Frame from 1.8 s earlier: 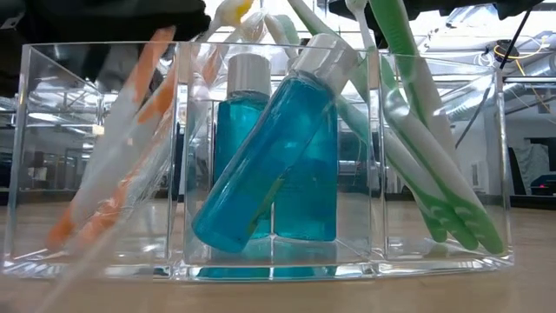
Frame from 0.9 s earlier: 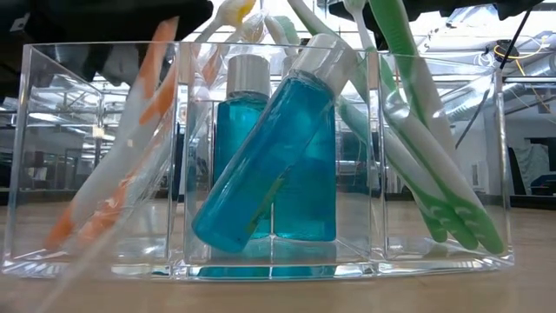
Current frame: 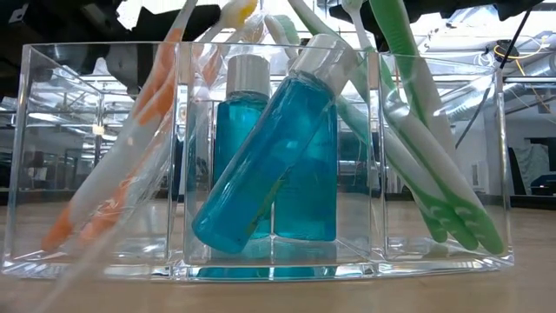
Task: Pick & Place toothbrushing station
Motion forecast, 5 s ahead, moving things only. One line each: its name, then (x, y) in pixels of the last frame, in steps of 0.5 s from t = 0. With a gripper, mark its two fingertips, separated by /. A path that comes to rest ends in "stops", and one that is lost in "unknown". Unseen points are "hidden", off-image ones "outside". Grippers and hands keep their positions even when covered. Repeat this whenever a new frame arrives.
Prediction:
robot's left gripper: (213, 4)/outside outside (229, 107)/(235, 99) (230, 149)/(240, 144) (231, 148)/(241, 144) (228, 153)/(237, 149) (233, 145)/(242, 140) (253, 101)/(258, 92) (265, 16)/outside outside outside
robot's right gripper: outside/(331, 15) outside/(331, 15) outside/(331, 15) (320, 83)/(324, 91) (281, 189)/(288, 190) (287, 227)/(294, 223) (305, 220)/(306, 220) (336, 141)/(337, 140) (308, 72)/(308, 73) (305, 57)/(305, 58) (304, 58)/(304, 59)

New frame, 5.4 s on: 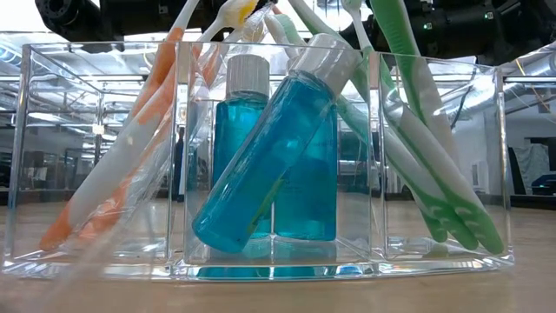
plastic-wrapped orange toothbrush: (268, 14) (268, 14) (268, 14) (266, 13) hidden hidden (69, 4) (117, 53) (115, 116) (120, 127) (130, 126)
robot's right gripper: (304, 61)/(304, 62) (303, 56)/(303, 59) (302, 55)/(303, 61) (302, 54)/(303, 61) (308, 47)/(309, 56) stops

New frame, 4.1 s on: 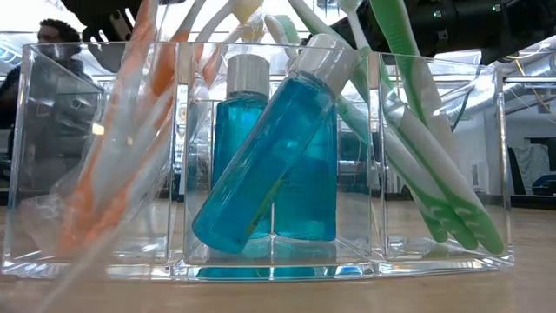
plastic-wrapped orange toothbrush: (111, 129) (122, 127) (132, 126) (141, 124) stops
robot's left gripper: outside (187, 2)/outside outside outside outside outside (107, 32)/(80, 10) (117, 51)/(90, 31) (124, 65)/(103, 47) (127, 71)/(106, 52) (126, 71)/(105, 51)
robot's right gripper: (308, 47)/(309, 57) (309, 48)/(309, 58) (311, 40)/(312, 51) outside (394, 11)/(386, 25) (420, 11)/(409, 26) outside/(426, 4) outside/(433, 2) outside outside outside

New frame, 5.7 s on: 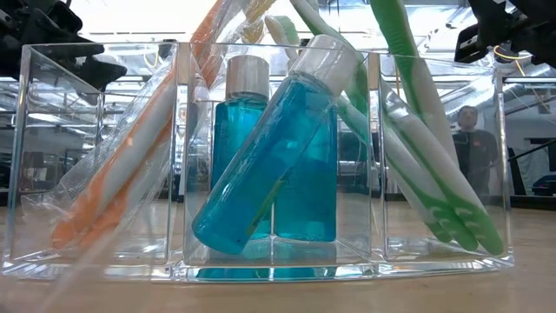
robot's right gripper: outside outside outside (483, 4)/(465, 16) (475, 18)/(459, 29) (473, 27)/(457, 36) (473, 27)/(457, 37) (473, 28)/(457, 37) (471, 44)/(455, 52) (457, 66)/(445, 73) (458, 79)/(445, 85)

